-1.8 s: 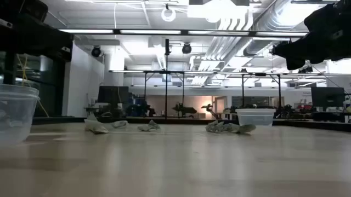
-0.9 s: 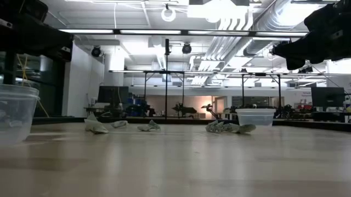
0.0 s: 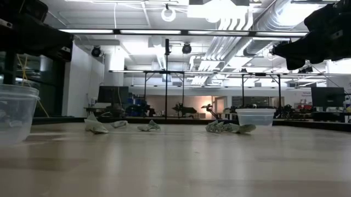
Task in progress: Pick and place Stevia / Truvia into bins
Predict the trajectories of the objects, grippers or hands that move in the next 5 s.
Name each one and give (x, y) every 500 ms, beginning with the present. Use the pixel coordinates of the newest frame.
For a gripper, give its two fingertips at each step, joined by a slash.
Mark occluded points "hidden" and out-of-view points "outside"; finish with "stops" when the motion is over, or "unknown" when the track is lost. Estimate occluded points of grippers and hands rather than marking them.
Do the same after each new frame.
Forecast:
crumpled sweetener packet: (246, 129) (246, 129) (246, 129) (246, 129) (246, 129) (246, 129) (246, 129) (246, 129) (243, 129) (247, 97) (254, 94)
robot's right gripper: (274, 51)/(274, 51) (272, 53)/(272, 53) (272, 48)/(272, 49) (271, 34)/(267, 39) (263, 58)/(255, 65) (254, 94)/(248, 94) (254, 124)/(248, 122) (248, 129)/(245, 126) (246, 127)/(244, 126) (236, 89)/(236, 89) (256, 90)/(256, 90)

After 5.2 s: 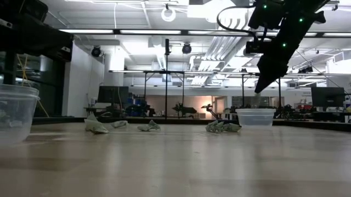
crumpled sweetener packet: (257, 101) (261, 125) stops
crumpled sweetener packet: (231, 128) (231, 128) (231, 128) (231, 128) (228, 124) (245, 103) (255, 99) (256, 111) (258, 122) stops
robot's right gripper: (256, 91)/(257, 90) (245, 96)/(240, 97) (235, 123)/(231, 120) (231, 132)/(228, 128) (230, 125)/(229, 124) (246, 97)/(246, 97) (257, 95)/(257, 95) (229, 80)/(224, 82) (216, 116)/(212, 114) (215, 124)/(213, 120) (215, 123)/(213, 120)

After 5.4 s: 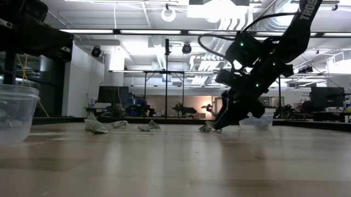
crumpled sweetener packet: (214, 126) (214, 119) (222, 117) (244, 122) (253, 124) stops
crumpled sweetener packet: (206, 129) (206, 129) (206, 129) (206, 129) (206, 129) (206, 129) (206, 129) (206, 129) (207, 112) (245, 97) (254, 120)
robot's right gripper: (215, 127)/(214, 124) (215, 128)/(213, 126) (223, 104)/(223, 104) (250, 101)/(250, 101) (220, 78)/(217, 81) (210, 115)/(205, 112) (206, 127)/(203, 123) (207, 131)/(205, 128) (205, 112)/(205, 112) (249, 93)/(249, 93) (243, 65)/(243, 66)

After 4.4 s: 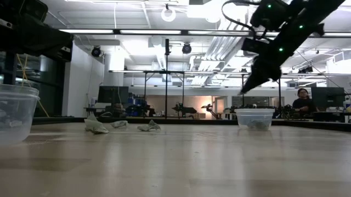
crumpled sweetener packet: (243, 92) (252, 115) (256, 124) stops
robot's left gripper: (71, 28)/(67, 26) (71, 28)/(67, 26) (71, 28)/(67, 26) (71, 28)/(67, 26) (71, 28)/(67, 26) (76, 16)/(72, 14) (86, 16)/(84, 14) (100, 51)/(97, 31) (71, 86)/(79, 77) (24, 97)/(41, 95) (7, 109)/(29, 112)
robot's right gripper: (242, 91)/(242, 91) (242, 77)/(243, 77) (268, 47)/(267, 48) (275, 51)/(275, 52) (274, 53)/(274, 53) stops

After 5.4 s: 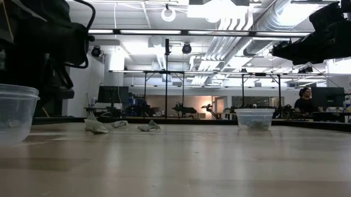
crumpled sweetener packet: (15, 124) hidden (39, 115) (79, 66) (30, 71) (11, 99) (4, 127) stops
crumpled sweetener packet: (97, 127) (97, 127) (97, 127) (97, 127) (97, 127) (97, 127) (97, 127) (97, 127) (97, 127) (93, 105) (88, 83)
robot's left gripper: (5, 114)/(29, 119) (3, 122)/(22, 126) (38, 107)/(39, 107) (79, 55)/(79, 54) (30, 53)/(27, 51) (23, 71)/(17, 69) (35, 72)/(27, 68) (110, 85)/(121, 81) (103, 112)/(114, 110) (98, 130)/(107, 134) (101, 119)/(102, 120)

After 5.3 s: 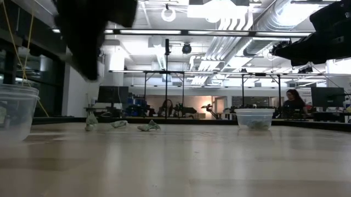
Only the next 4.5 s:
crumpled sweetener packet: (86, 70) (14, 77) (5, 135) stops
crumpled sweetener packet: (92, 121) (92, 121) (92, 121) (92, 121) (93, 122) (97, 124) (88, 123) (57, 117) (26, 111) (8, 107)
robot's left gripper: (98, 74)/(98, 73) (30, 59)/(27, 56) (79, 69)/(84, 71) (102, 92)/(109, 95) (91, 114)/(95, 118) (96, 118)/(98, 120) (100, 120)/(101, 120) (91, 76)/(91, 75) (30, 45)/(29, 44) (24, 79)/(22, 78)

